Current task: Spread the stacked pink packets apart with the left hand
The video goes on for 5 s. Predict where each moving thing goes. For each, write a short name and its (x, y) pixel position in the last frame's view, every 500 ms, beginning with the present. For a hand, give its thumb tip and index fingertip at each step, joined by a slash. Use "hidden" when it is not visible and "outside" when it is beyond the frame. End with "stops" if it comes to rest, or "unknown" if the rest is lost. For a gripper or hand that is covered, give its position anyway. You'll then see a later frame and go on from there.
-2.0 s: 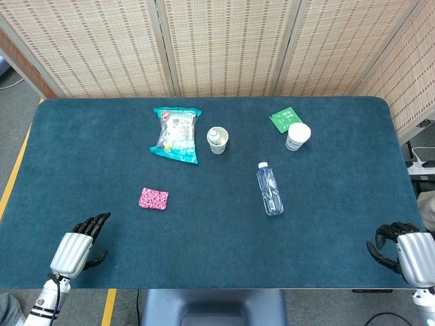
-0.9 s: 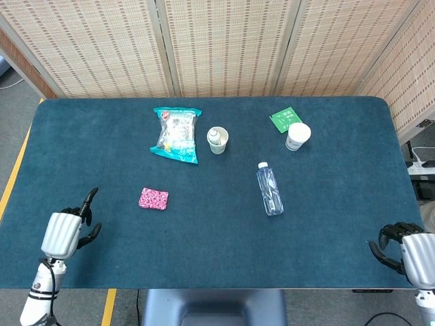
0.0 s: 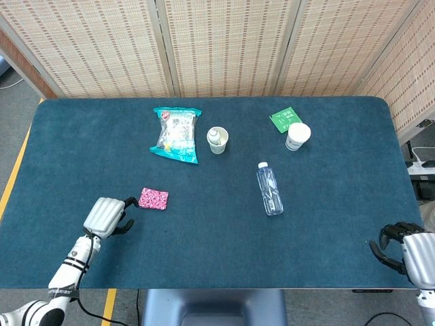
pink patterned packet: (154, 198) (154, 198) (154, 198) (154, 198) (154, 198) (154, 198) (154, 198) (154, 198) (153, 198) (152, 199) (143, 202)
left robot hand: (133, 220)/(138, 206) (139, 211)/(142, 195) (146, 212)/(151, 193) (159, 213)/(167, 193) (162, 210)/(171, 192) (160, 207)/(166, 190) (154, 206)/(161, 189) (152, 204)/(158, 188) (149, 203)/(155, 188) (148, 203)/(155, 189) (139, 207)/(146, 191)

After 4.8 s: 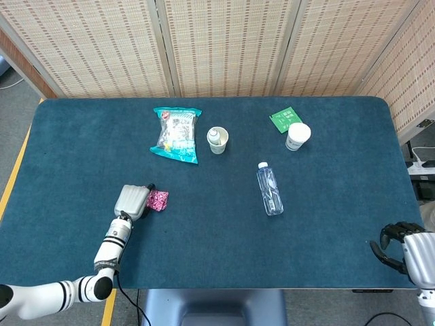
pink patterned packet: (152, 199) (127, 207) (111, 210) (107, 211) stops
left robot hand: (148, 204)/(154, 189) (123, 213)/(129, 196) (107, 216)/(112, 199) (103, 220)/(109, 195) (108, 221)/(114, 191) (140, 209)/(147, 191) (143, 207)/(147, 196) (151, 208)/(157, 193) (160, 209)/(167, 191) stops

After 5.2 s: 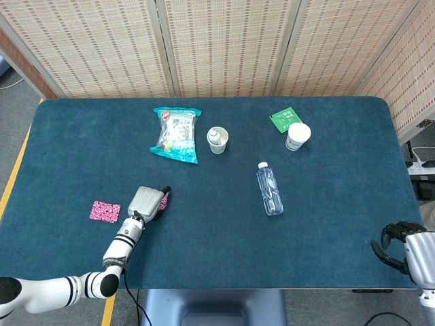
pink patterned packet: (154, 199) (154, 198) (154, 198) (154, 198) (154, 198) (154, 199) (149, 199) (132, 205) (108, 218) (93, 232) (91, 236)
left robot hand: (161, 209)/(170, 190) (159, 209)/(167, 190) (158, 209)/(165, 191) (154, 207)/(163, 183) (152, 206)/(161, 187) (152, 205)/(160, 190) (149, 205)/(157, 189) (131, 212)/(140, 194) (107, 225)/(115, 207) (92, 240)/(99, 221) (91, 244)/(97, 226)

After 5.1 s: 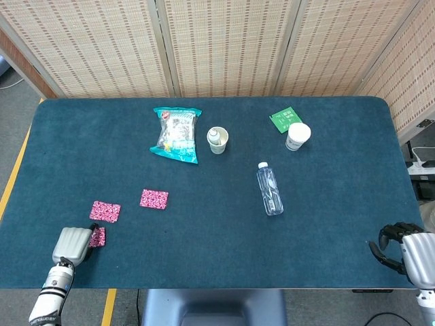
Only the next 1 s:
left robot hand: (91, 244)/(97, 226) (92, 249)/(97, 229) (97, 259)/(101, 230)

